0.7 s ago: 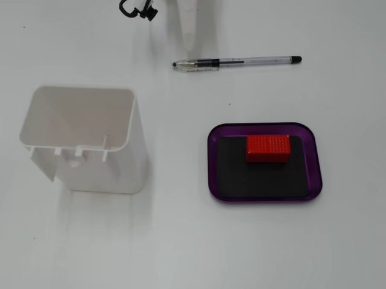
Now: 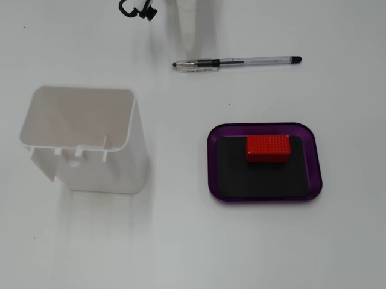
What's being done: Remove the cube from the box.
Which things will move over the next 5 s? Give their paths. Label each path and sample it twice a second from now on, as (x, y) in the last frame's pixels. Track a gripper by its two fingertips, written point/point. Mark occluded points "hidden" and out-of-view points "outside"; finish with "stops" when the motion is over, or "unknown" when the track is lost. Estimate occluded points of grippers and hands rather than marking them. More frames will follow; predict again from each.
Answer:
red block: (268, 149) (268, 149) (268, 149) (268, 149) (268, 143) (274, 116) (268, 71) (248, 56) (235, 75) (236, 77) (237, 80)
white robot gripper: (188, 51)/(189, 52) (230, 71)/(231, 77) (263, 106)/(261, 102) (277, 154)/(269, 126) (278, 164)/(272, 135) (283, 133)/(278, 114) (279, 88)/(274, 69) (258, 70)/(254, 53) (244, 87)/(241, 69) (244, 89)/(240, 67) outside

